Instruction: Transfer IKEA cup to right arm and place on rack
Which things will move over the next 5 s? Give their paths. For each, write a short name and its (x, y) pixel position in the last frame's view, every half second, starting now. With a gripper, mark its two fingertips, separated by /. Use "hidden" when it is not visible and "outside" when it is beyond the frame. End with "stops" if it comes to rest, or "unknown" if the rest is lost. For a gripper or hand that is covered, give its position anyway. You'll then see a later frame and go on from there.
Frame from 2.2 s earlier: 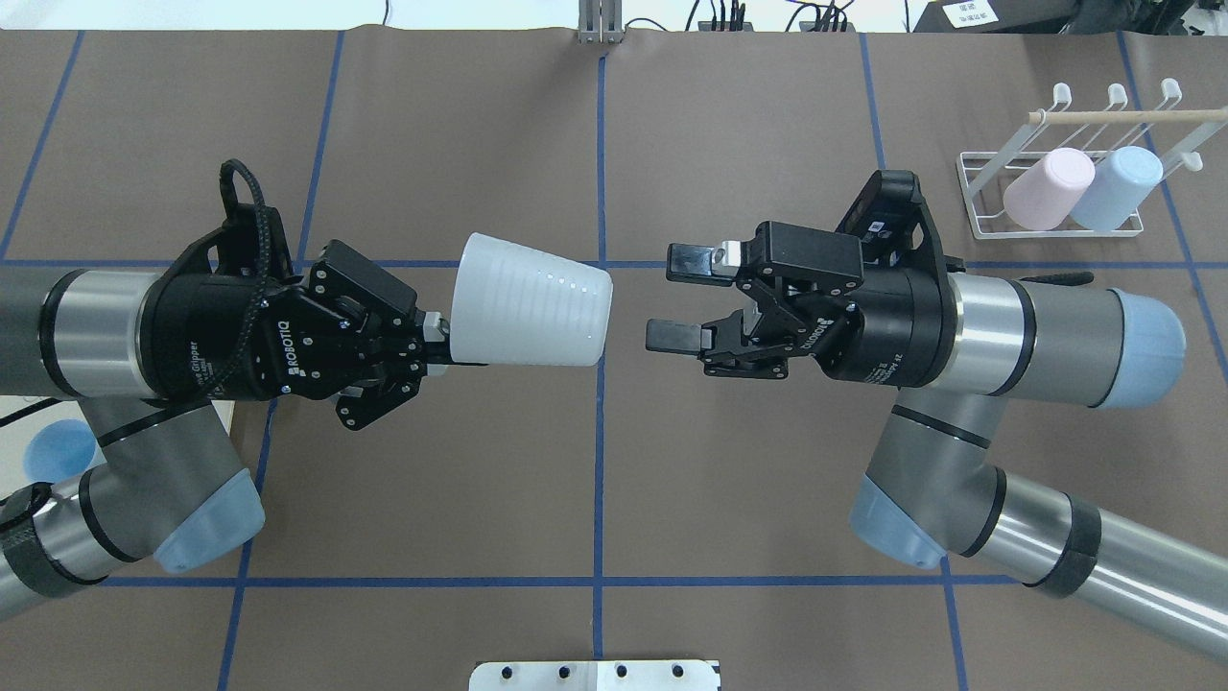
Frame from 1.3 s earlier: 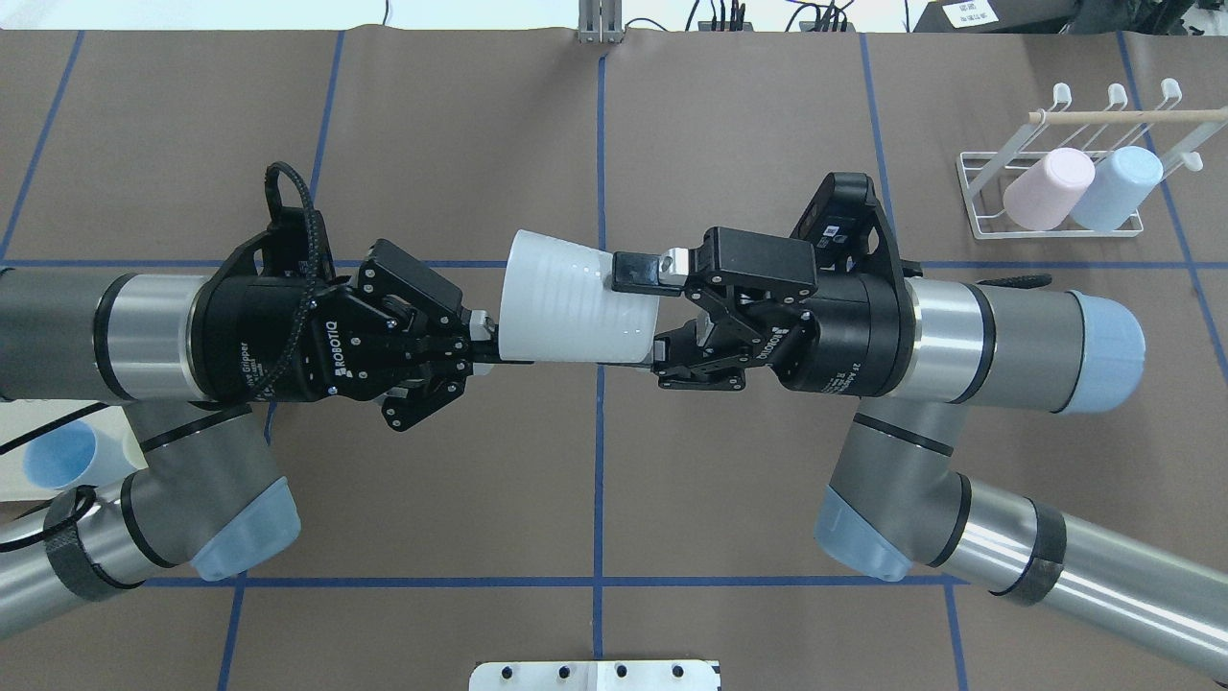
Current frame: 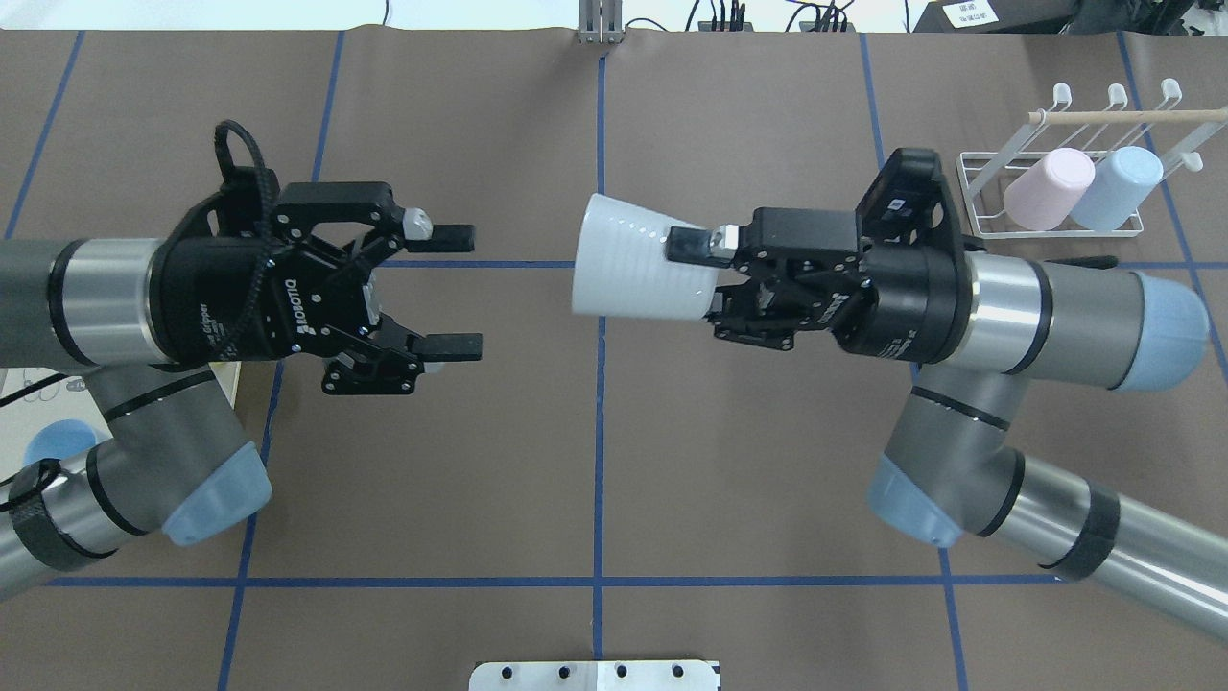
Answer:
grey cup: (645, 261) (797, 170) (977, 148) (1160, 135) (1218, 136) (1212, 145) (1206, 154) (1198, 158) (1188, 160) (1180, 163) (1176, 167)
robot's left gripper: (485, 337)/(476, 247) (389, 308)/(382, 230) (340, 255)/(348, 187) (265, 202)/(301, 153) (225, 186)/(273, 148) stops
robot's right gripper: (659, 246)/(648, 293) (835, 144)/(839, 181) (1061, 99)/(1083, 123) (1206, 123)/outside outside outside (1226, 150)/outside (1208, 150)/outside (1181, 151)/(1225, 148) (1162, 156)/(1206, 153) (1158, 158)/(1202, 155)

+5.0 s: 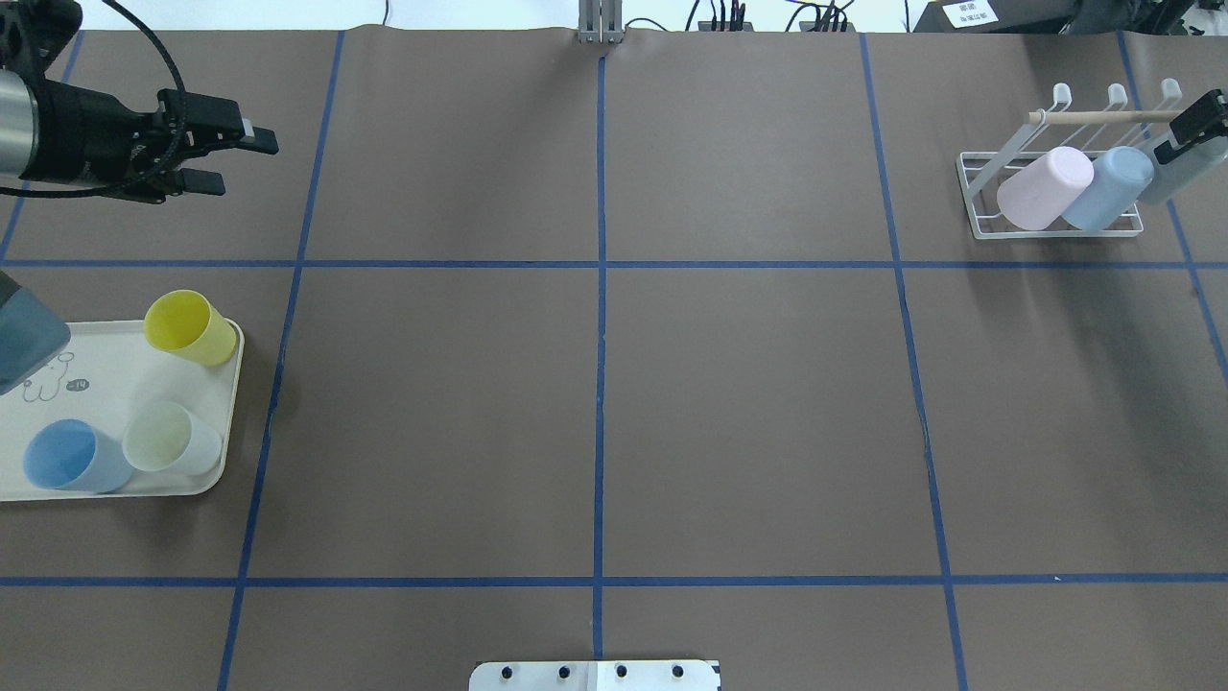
light blue cup: (77, 457) (77, 457) (77, 457) (77, 457) (77, 457) (81, 457) (77, 449) (78, 382) (118, 299) (292, 190) (429, 208)
robot's left gripper: (225, 183)/(273, 146) (175, 159)/(223, 122) (7, 201)/(67, 188) outside outside/(35, 417) (20, 450)/(71, 447) (51, 455)/(53, 455) outside (85, 303)/(86, 302) (268, 219)/(269, 217) (439, 245)/(439, 242)
robot's right gripper: (1158, 158)/(1202, 155) (1156, 149)/(1217, 145) (1159, 128)/(1222, 132) (1161, 150)/(1225, 164) (1116, 184)/(1174, 194) (1104, 199)/(1161, 208) (1092, 208)/(1149, 216) (1022, 213)/(1078, 218) (870, 191)/(931, 206) (779, 175)/(827, 215) (739, 188)/(751, 249)

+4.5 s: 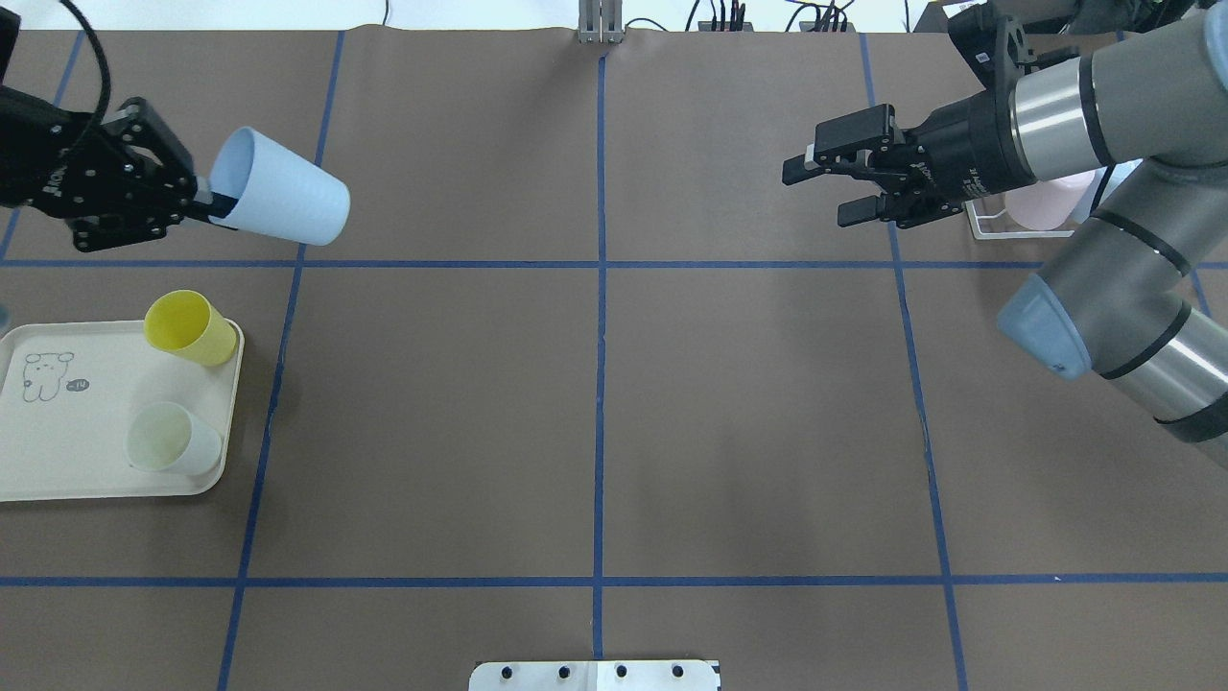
light blue cup: (278, 188) (415, 206) (545, 223) (558, 237) (574, 242) (578, 246) (595, 242) (685, 194) (793, 126) (927, 53) (1031, 13)
robot's left gripper: (248, 220)/(250, 218) (427, 241)/(428, 238) (508, 274)/(508, 270) (525, 297)/(525, 294) (543, 297)/(542, 293) (549, 297)/(549, 292) (543, 319)/(538, 259) (454, 262)/(441, 153) (405, 230)/(421, 150) (281, 154)/(327, 94) (174, 108)/(238, 69)
robot's right gripper: (785, 176)/(835, 214) (745, 182)/(761, 242) (678, 227)/(672, 293) (642, 187)/(627, 273) (622, 193)/(607, 281) (611, 204)/(598, 281) (605, 218)/(597, 279) (685, 190)/(683, 234) (788, 113)/(815, 133) (916, 38)/(961, 43) outside

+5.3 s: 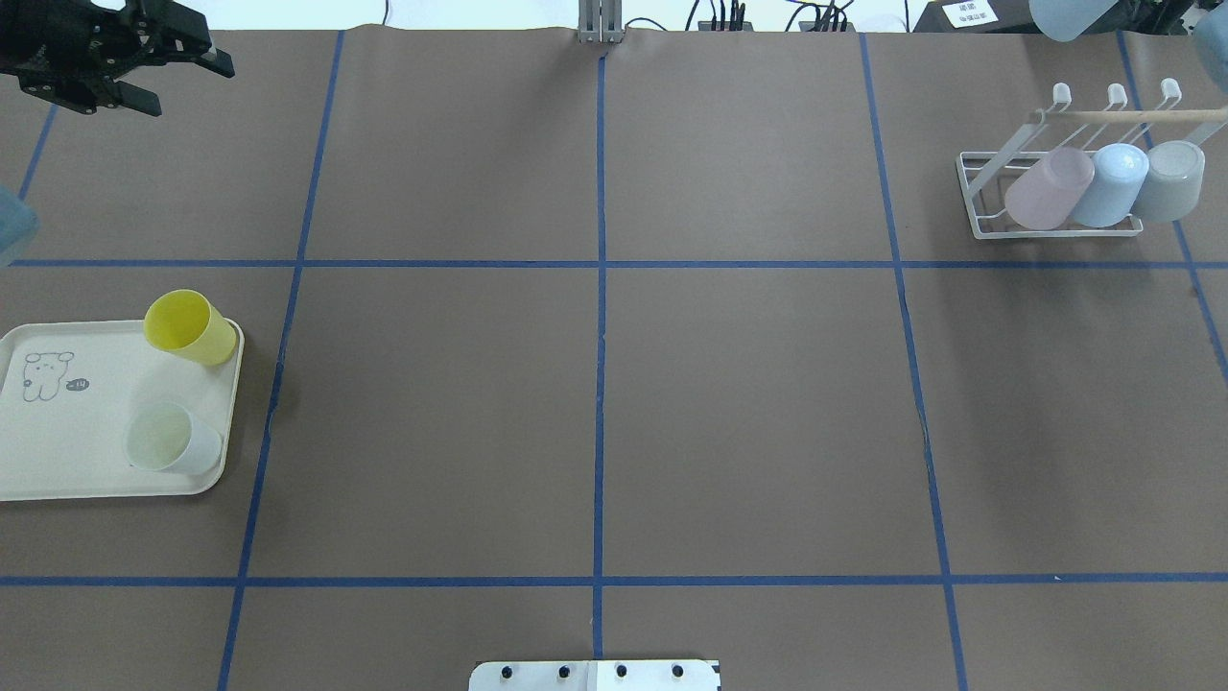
light blue cup: (1074, 2) (1078, 7) (1078, 34) (1073, 58) (1069, 79) (1063, 91) (1055, 100) (1044, 115) stops
robot's left gripper: (159, 106)/(227, 72) (155, 106)/(223, 73) (155, 106)/(222, 72) (155, 104)/(223, 70) (157, 104)/(225, 70) (158, 104)/(226, 69) (156, 107)/(223, 73) (112, 158)/(181, 128) (27, 282)/(104, 264) (44, 390)/(122, 377) (74, 428)/(148, 419)
robot's right gripper: outside (1072, 7)/(1119, 13) (1061, 24)/(1108, 29) (1058, 45)/(1104, 49) (1054, 70)/(1099, 73) (1047, 81)/(1092, 83) (1038, 81)/(1098, 82) (1031, 64)/(1096, 66) (1022, 48)/(1087, 58) (1017, 57)/(1080, 70) (1009, 66)/(1072, 79)

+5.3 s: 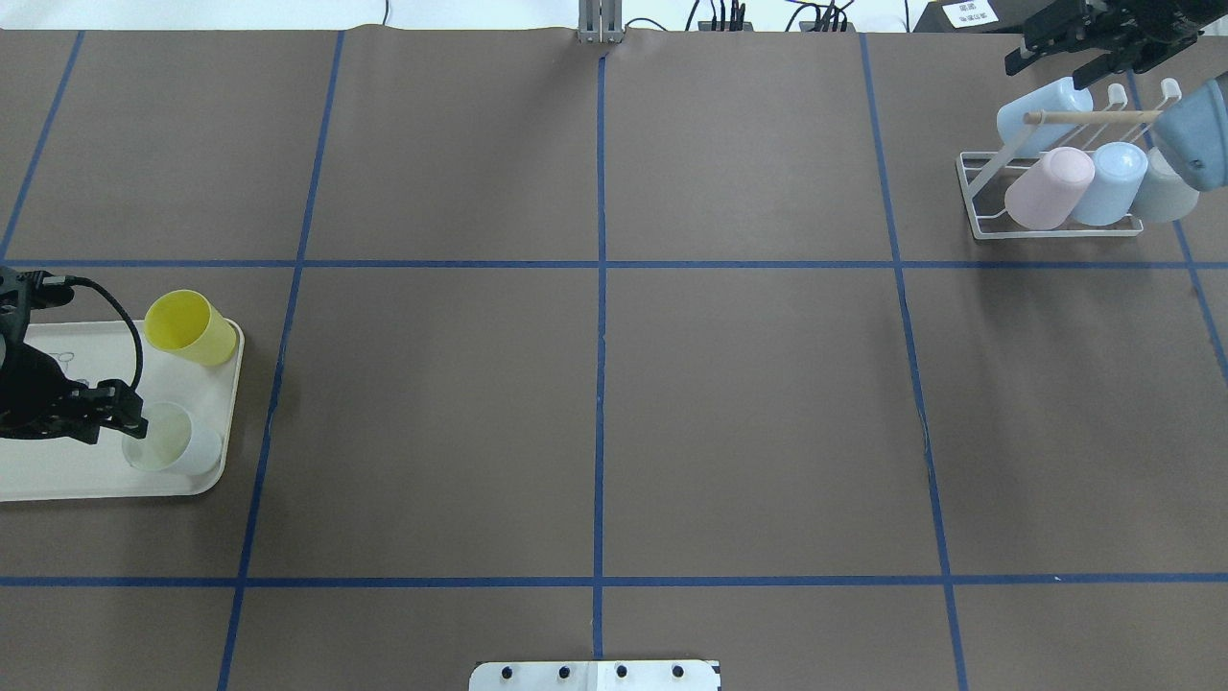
cream white cup: (173, 440) (160, 407) (148, 375) (205, 318) (321, 262) (390, 235) (419, 205) (418, 195) (429, 215) (452, 250) (459, 265)
robot's left gripper: (90, 434)/(147, 428) (123, 441)/(141, 439) (105, 412)/(107, 412) (145, 320)/(147, 320) (285, 276)/(286, 275) (337, 260)/(339, 258) (373, 250)/(374, 248) (362, 242)/(362, 239) (386, 269)/(386, 266) (409, 306)/(409, 304) (415, 317)/(414, 313)
robot's right gripper: (1007, 69)/(1070, 82) (1002, 73)/(1065, 86) (966, 60)/(1029, 75) (830, 51)/(890, 88) (685, 101)/(733, 161) (556, 198)/(589, 274) (487, 280)/(504, 362) (500, 232)/(499, 325) (499, 219)/(494, 315) (496, 222)/(491, 318) (489, 233)/(486, 317)

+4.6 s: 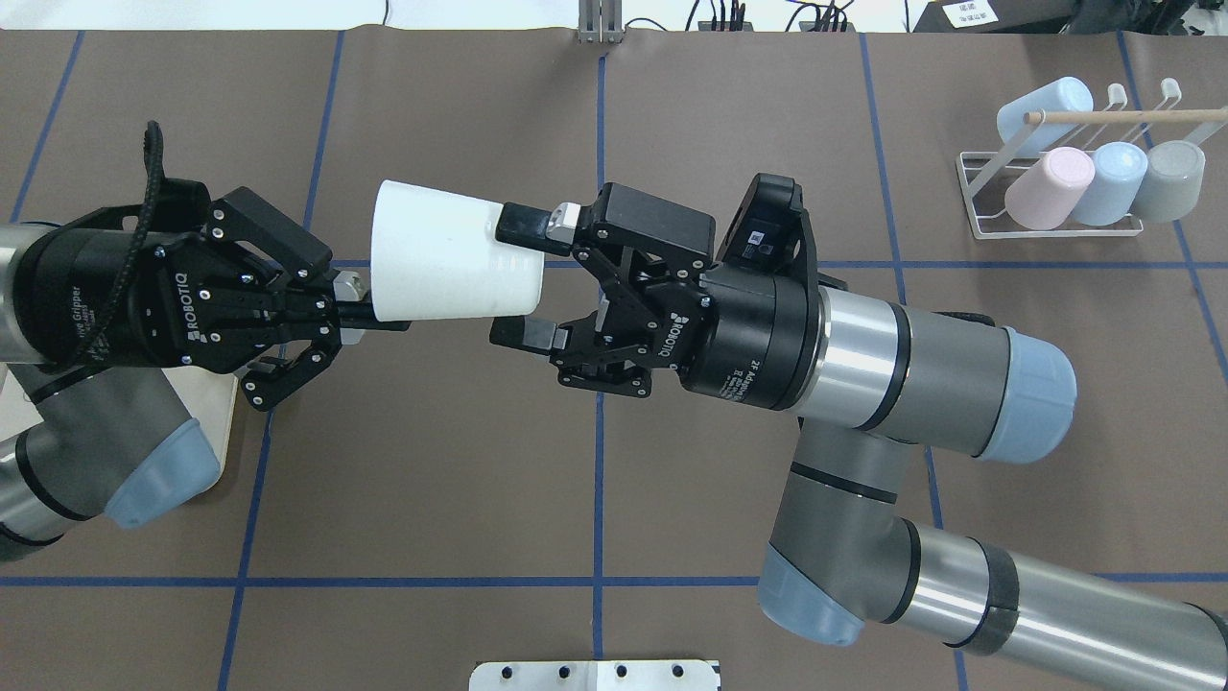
cream white cup: (455, 253) (460, 267) (475, 255) (574, 168) (687, 69) hidden hidden hidden (1136, 33) (1141, 52) (1147, 68)
robot's left gripper: (411, 309)/(410, 306) (415, 318)/(414, 313) (407, 351)/(396, 251) (408, 304)/(403, 211) (406, 280)/(417, 210) (391, 265)/(408, 206) (378, 253)/(398, 197) stops
robot's right gripper: (496, 223)/(491, 318) (483, 240)/(481, 310) (496, 233)/(494, 300) (608, 122)/(611, 188) (747, 14)/(781, 57) outside outside outside (1129, 23)/(1173, 21) (1135, 53)/(1176, 52) (1140, 63)/(1181, 62)

